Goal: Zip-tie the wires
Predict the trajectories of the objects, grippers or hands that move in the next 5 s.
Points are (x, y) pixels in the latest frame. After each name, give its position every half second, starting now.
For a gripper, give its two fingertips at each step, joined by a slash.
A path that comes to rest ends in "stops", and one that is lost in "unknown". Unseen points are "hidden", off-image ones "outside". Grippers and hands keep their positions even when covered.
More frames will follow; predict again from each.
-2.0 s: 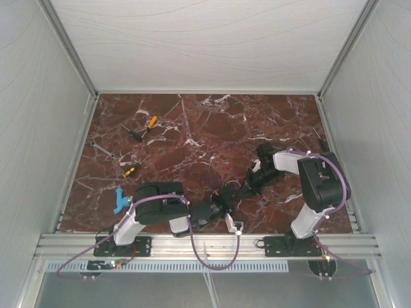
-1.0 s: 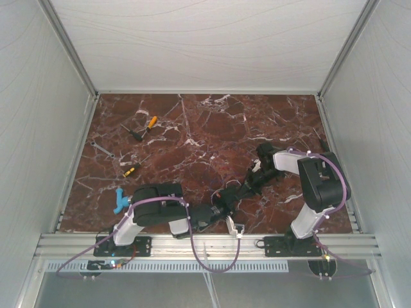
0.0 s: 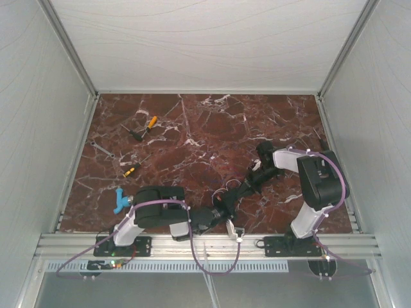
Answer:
left gripper: (234, 189)/(237, 191) (235, 189)/(237, 191) (236, 190)/(238, 192) (232, 185)/(234, 187) (227, 179)/(229, 180) (218, 176)/(220, 177) (212, 175)/(212, 178) (220, 177)/(219, 179) (223, 175)/(222, 178) (225, 174)/(224, 176) (227, 172)/(226, 175)

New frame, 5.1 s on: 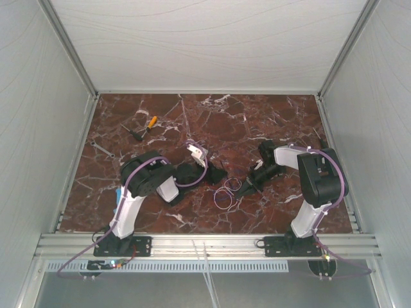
left gripper: (227, 172)/(227, 175) (229, 170)/(228, 172) (227, 171)/(226, 174) (228, 175)/(228, 178) (231, 177)/(231, 179) (233, 176)/(233, 179) (233, 177)/(235, 179) (231, 181)/(232, 183) (229, 183)/(231, 185) (231, 181)/(233, 183) (232, 181)/(234, 183)

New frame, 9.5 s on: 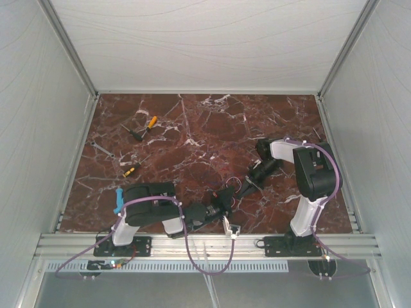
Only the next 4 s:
left gripper: (233, 185)/(235, 187) (232, 184)/(234, 186) (231, 182)/(233, 184) (231, 183)/(233, 185) (232, 184)/(234, 186) (230, 183)/(232, 185) (228, 182)/(230, 184) stops
right gripper: (235, 196)/(237, 198) (235, 196)/(237, 198) (235, 196)/(237, 198) (235, 196)/(237, 198) (235, 196)/(237, 198) (235, 197)/(237, 199) (238, 195)/(240, 198) (245, 186)/(249, 191) (245, 184)/(250, 192)

